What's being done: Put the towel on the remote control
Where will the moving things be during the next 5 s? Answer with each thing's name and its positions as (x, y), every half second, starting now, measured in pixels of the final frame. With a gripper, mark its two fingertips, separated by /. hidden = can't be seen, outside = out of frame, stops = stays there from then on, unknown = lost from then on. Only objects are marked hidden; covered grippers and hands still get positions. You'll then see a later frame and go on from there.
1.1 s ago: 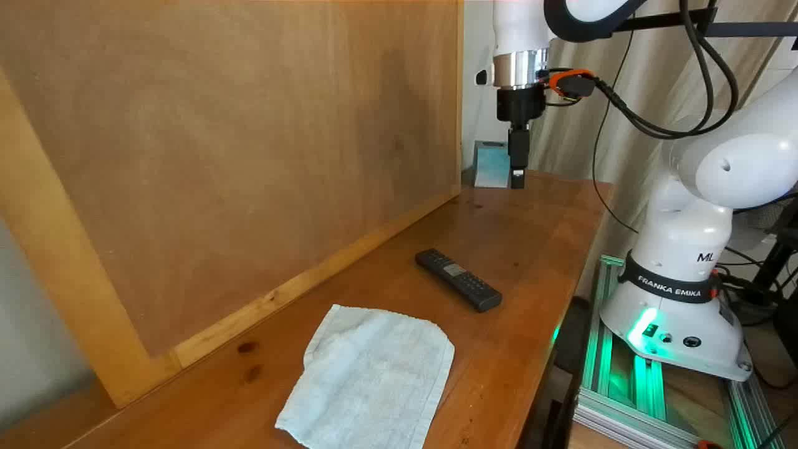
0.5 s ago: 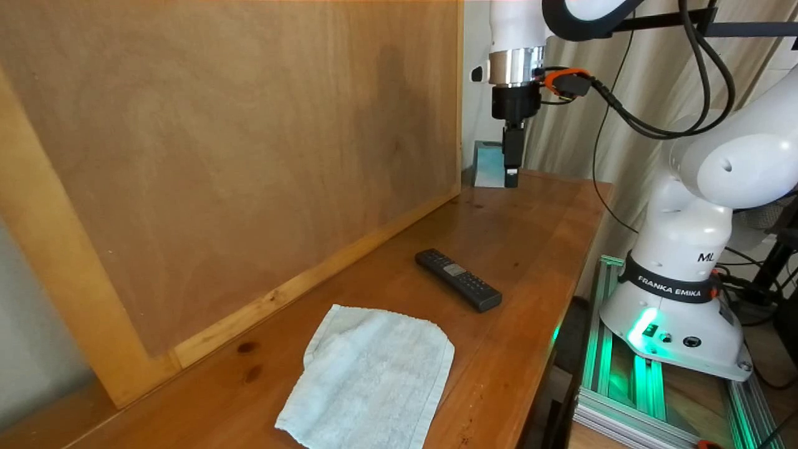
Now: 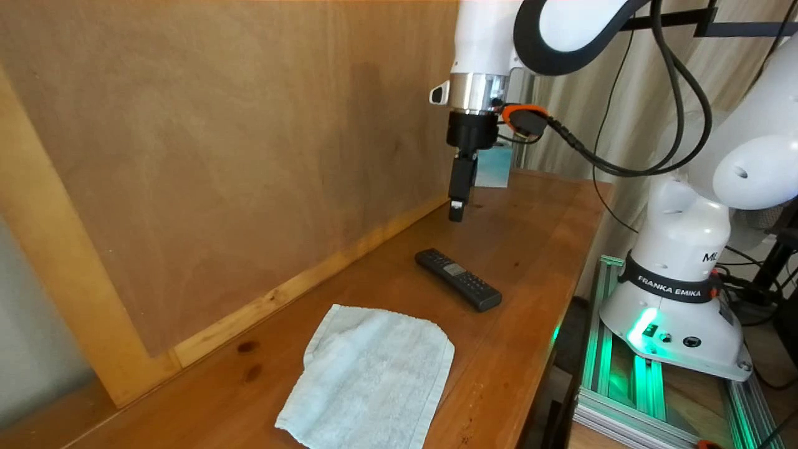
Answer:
gripper: (462, 203)/(456, 219) (422, 233)/(412, 249) (420, 233)/(410, 249) (407, 254)/(395, 271) (403, 285)/(386, 304) (384, 294)/(365, 311) (378, 303)/(362, 320) (384, 315)/(371, 331) (385, 314)/(374, 328) (384, 314)/(369, 330) (381, 324)/(369, 336)

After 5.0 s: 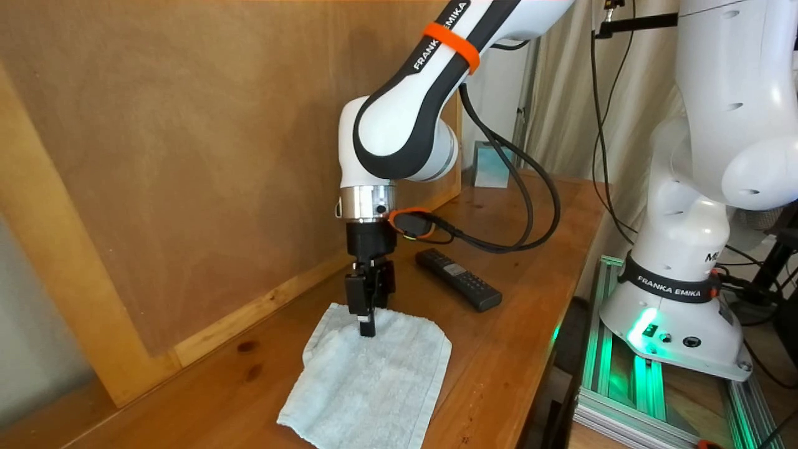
light blue towel: (369, 377) (366, 373) (375, 368) (393, 360) (416, 342) (441, 301) (461, 281) (469, 278) (470, 287) stops
gripper: (381, 324)/(369, 336) (366, 326)/(364, 327) (377, 310)/(374, 313) (424, 276)/(420, 279) (432, 273)/(429, 275) (453, 234)/(450, 236) (479, 225)/(477, 228) (502, 228)/(494, 235) (513, 210)/(486, 233) (516, 175)/(464, 193) (521, 162)/(464, 174)

